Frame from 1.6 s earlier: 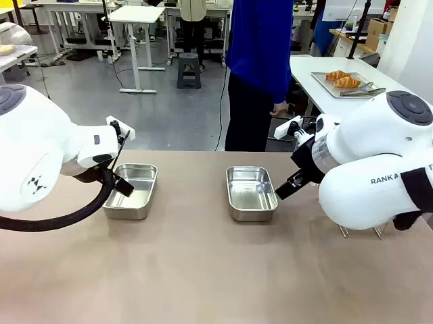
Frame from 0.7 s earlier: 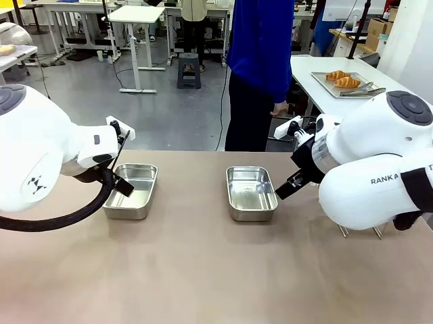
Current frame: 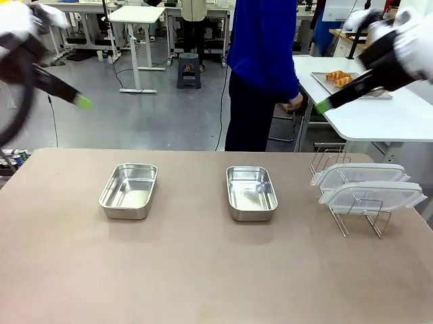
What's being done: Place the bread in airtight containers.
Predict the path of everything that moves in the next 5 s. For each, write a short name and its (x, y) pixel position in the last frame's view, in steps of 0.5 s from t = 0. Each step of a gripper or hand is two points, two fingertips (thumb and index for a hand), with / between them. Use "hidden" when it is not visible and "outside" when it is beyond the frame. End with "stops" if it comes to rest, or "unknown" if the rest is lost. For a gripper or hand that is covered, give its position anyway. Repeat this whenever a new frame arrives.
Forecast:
golden croissant: (347, 82) (347, 82) (347, 82) (347, 82) hidden (310, 54) (269, 58) (228, 63) (185, 76) (171, 86) (180, 87)
golden croissant: (338, 76) hidden hidden (338, 76) hidden (312, 50) (286, 57) (257, 65) (219, 78) (209, 88) (218, 88)
metal baking tray: (350, 85) (350, 85) (350, 85) (348, 83) (337, 73) (314, 59) (274, 63) (233, 68) (188, 82) (173, 93) (182, 94)
metal tongs: (364, 90) (364, 90) (364, 90) (362, 89) (348, 77) (316, 62) (255, 62) (195, 65) (146, 76) (129, 86) (137, 89)
hand on the left: (284, 108)/(290, 112) (330, 98)/(336, 103) (357, 93)/(364, 98) (355, 92)/(361, 98) (342, 81)/(344, 86) (301, 65)/(300, 71) (241, 62)/(238, 68) (183, 62)/(178, 68) (131, 74)/(126, 79) (112, 84)/(107, 90) (120, 86)/(115, 92)
hand on the right: outside outside outside outside outside (315, 46)/(320, 49) (297, 54)/(303, 59) (276, 63)/(282, 70) (241, 76)/(247, 84) (233, 87)/(240, 93) (244, 86)/(251, 92)
robot's left gripper: (90, 108)/(68, 96) outside outside outside stops
robot's right gripper: (341, 98)/(320, 109) (422, 107)/(418, 117) outside outside stops

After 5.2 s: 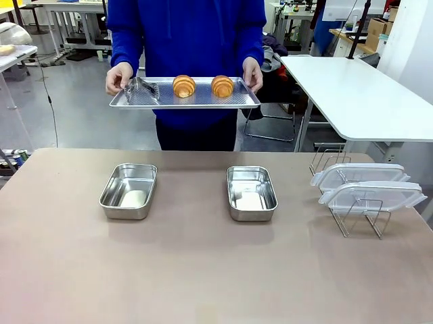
golden croissant: (183, 86) (189, 87) (193, 87) (191, 86) (194, 86) (196, 85) stops
golden croissant: (222, 86) (226, 88) (229, 89) (227, 87) (229, 86) (231, 85) stops
metal baking tray: (185, 93) (191, 94) (195, 94) (193, 92) (195, 91) (198, 90) stops
metal tongs: (140, 88) (148, 88) (153, 87) (151, 86) (154, 86) (157, 86) stops
hand on the left: (123, 86)/(118, 91) (132, 85)/(127, 90) (139, 84)/(133, 89) (137, 84)/(131, 89) (139, 83)/(134, 89) (142, 83)/(137, 89) (143, 85)/(138, 89) (143, 83)/(138, 88) (143, 81)/(138, 86) stops
hand on the right: (248, 83)/(254, 90) (251, 87)/(257, 92) (254, 89)/(258, 94) (251, 87)/(256, 92) (253, 86)/(258, 91) (256, 85)/(260, 90) stops
robot's left gripper: outside (38, 100)/(28, 90) (72, 107)/(41, 98) (70, 127)/(35, 120) (81, 134)/(47, 128) (102, 163)/(70, 158) (117, 176)/(86, 174) (121, 188)/(91, 186) (111, 191)/(109, 191) stops
robot's right gripper: outside (373, 124)/(372, 131) (315, 123)/(294, 127) (315, 140)/(290, 144) (310, 146)/(282, 149) (297, 170)/(267, 173) (294, 182)/(265, 184) (287, 192)/(258, 194) (284, 197)/(260, 197) (277, 197)/(267, 197) (272, 196)/(271, 196)

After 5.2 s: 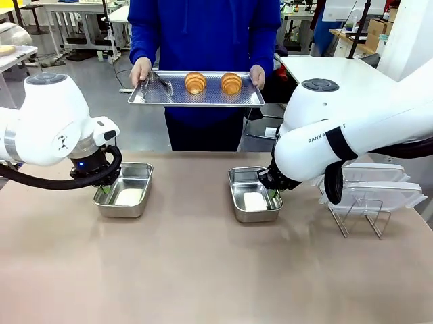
stainless steel container: (124, 190) (123, 163) (119, 150) stops
stainless steel container: (255, 194) (263, 166) (267, 153) stops
golden croissant: (195, 82) (194, 82) (194, 81) (193, 84) (191, 89) (190, 88) (179, 91) (132, 130) (127, 147) stops
golden croissant: (231, 83) (230, 83) (229, 82) (228, 84) (227, 88) (227, 89) (227, 89) (231, 88) (232, 87) (231, 86) (219, 86)
metal baking tray: (197, 88) (195, 88) (194, 87) (194, 90) (194, 94) (194, 96) (195, 96) (200, 96) (201, 95) (200, 94) (188, 92)
metal tongs: (156, 84) (154, 83) (154, 82) (159, 75) (165, 66) (174, 65) (174, 74) (133, 103) (128, 117) (145, 94) (144, 83)
hand on the left: (142, 78)/(136, 85) (142, 77)/(135, 84) (142, 76)/(134, 83) (153, 69)/(142, 79) (167, 61)/(151, 73) (178, 59)/(162, 70) (178, 65)/(163, 74) (141, 84)/(120, 95) (137, 96)/(115, 106) (150, 81)/(132, 92) (148, 75)/(131, 85)
hand on the right: (255, 84)/(260, 88) (254, 83)/(258, 88) (254, 82)/(258, 87) (252, 84)/(257, 89) (251, 87)/(256, 91) (250, 89)/(256, 93) (251, 89)/(256, 94) (254, 86)/(259, 91) (255, 85)/(260, 90) (253, 85)/(258, 89) (242, 84)/(247, 89)
robot's left gripper: (111, 193)/(109, 193) (109, 169)/(108, 169) (104, 153)/(102, 153) stops
robot's right gripper: (273, 197)/(271, 197) (282, 171)/(281, 171) (289, 153)/(288, 153) stops

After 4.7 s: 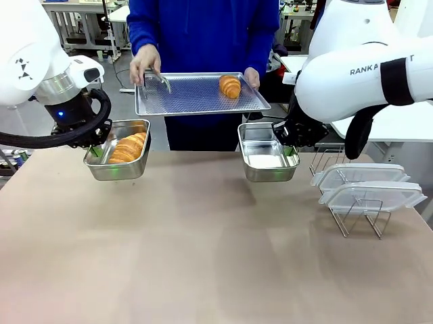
stainless steel container: (118, 150) (118, 150) (118, 153) (118, 170) (117, 186) (117, 194) stops
golden croissant: (127, 150) (127, 150) (127, 153) (126, 171) (124, 187) (125, 195) stops
golden croissant: (230, 86) (212, 85) (200, 84) (209, 82) (217, 80) (220, 82) (221, 84) (228, 81) (245, 102) (261, 139) (261, 147)
metal baking tray: (199, 94) (180, 92) (167, 89) (175, 87) (182, 86) (186, 87) (187, 92) (196, 91) (205, 89) stops
metal tongs: (154, 81) (137, 84) (125, 85) (134, 84) (151, 78) (194, 59) (212, 70) (216, 67) (231, 83) (236, 105) (207, 91)
hand on the left: (157, 73)/(141, 84) (142, 76)/(125, 85) (132, 79)/(113, 85) (140, 78)/(122, 83) (156, 72)/(139, 78) (194, 53)/(185, 65) (206, 58)/(196, 69) (208, 55)/(199, 66) (222, 65)/(211, 78) (228, 85)/(216, 98) (203, 78)/(190, 90)
hand on the right: (252, 84)/(257, 89) (235, 84)/(240, 89) (223, 83)/(228, 89) (233, 81)/(238, 86) (241, 79)/(246, 85) (243, 81)/(249, 86) (244, 83)/(249, 88) (252, 83)/(256, 88) (258, 82)/(262, 86) stops
robot's left gripper: (104, 155)/(102, 155) (104, 155)/(102, 155) (104, 155)/(102, 155) (101, 175)/(99, 175) (104, 192)/(103, 192) (106, 198)/(100, 198) (109, 193)/(92, 193) (90, 133)/(66, 137) outside outside outside

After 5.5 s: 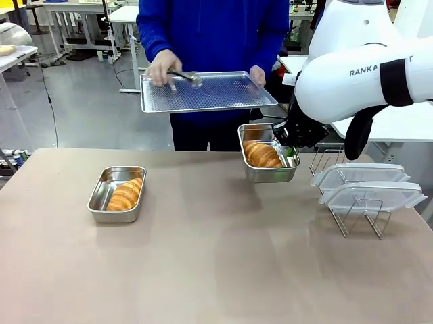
stainless steel container: (268, 153) (262, 168) (258, 178) (256, 184) (253, 190) stops
golden croissant: (262, 155) (256, 171) (252, 180) (250, 186) (248, 193) stops
metal baking tray: (205, 92) (179, 90) (186, 84) (216, 76) (246, 67) (278, 55) (309, 55) (340, 72) (349, 81) (353, 86) (355, 90)
metal tongs: (179, 78) (145, 83) (155, 82) (193, 75) (232, 68) (280, 55) (317, 56) (350, 77) (359, 86) (363, 91) (365, 95)
hand on the left: (178, 72)/(165, 83) (151, 78)/(133, 84) (156, 77)/(140, 82) (184, 70)/(175, 78) (211, 63)/(210, 74) (263, 61)/(263, 69) (308, 61)/(306, 68) (345, 81)/(343, 88) (355, 90)/(353, 96) (359, 93)/(357, 100) (346, 99)/(346, 105)
hand on the right: (259, 83)/(263, 86) (235, 83)/(239, 87) (235, 75)/(238, 80) (252, 63)/(252, 67) (269, 50)/(266, 54) (281, 40)/(276, 43) (294, 41)/(289, 43) (317, 55)/(313, 57) outside outside outside
robot's right gripper: (289, 156)/(287, 155) (284, 172)/(282, 171) (271, 186)/(270, 186) (271, 194)/(269, 194) (285, 193)/(261, 191) (288, 155)/(260, 150) (308, 102)/(284, 95) (363, 117)/(364, 125) (367, 124)/(372, 136) stops

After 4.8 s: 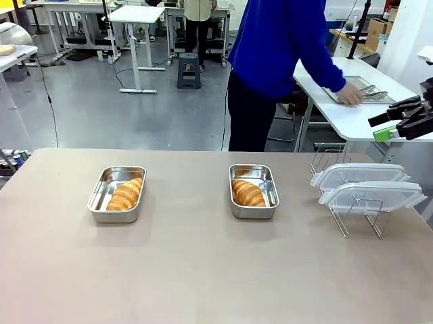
translucent plastic lid: (373, 197) (373, 197) (373, 197) (373, 197) (373, 197) (373, 197) (373, 196) (373, 176) (374, 129) (375, 82) (359, 65)
hand on the left: (361, 96)/(359, 103) (325, 103)/(326, 108) (288, 109)/(293, 113) (270, 117)/(277, 120) (261, 122)/(268, 126) (244, 118)/(247, 122) (222, 109)/(220, 112) (202, 107)/(198, 110) (183, 114)/(181, 118) (165, 121)/(164, 127) (162, 128)/(162, 134)
hand on the right: outside outside outside outside (288, 101)/(290, 104) (286, 102)/(288, 105) (282, 105)/(285, 108) (272, 110)/(276, 113) (255, 119)/(259, 122) (237, 128)/(241, 131) (237, 138)/(242, 140)
robot's right gripper: (369, 125)/(374, 138) (367, 131)/(374, 146) (371, 159)/(391, 182) (383, 173)/(402, 198) (378, 176)/(395, 203) (375, 181)/(387, 201) (378, 189)/(381, 196) (382, 189)/(384, 193) (402, 148)/(404, 153) (406, 71)/(409, 76) (348, 59)/(351, 64)

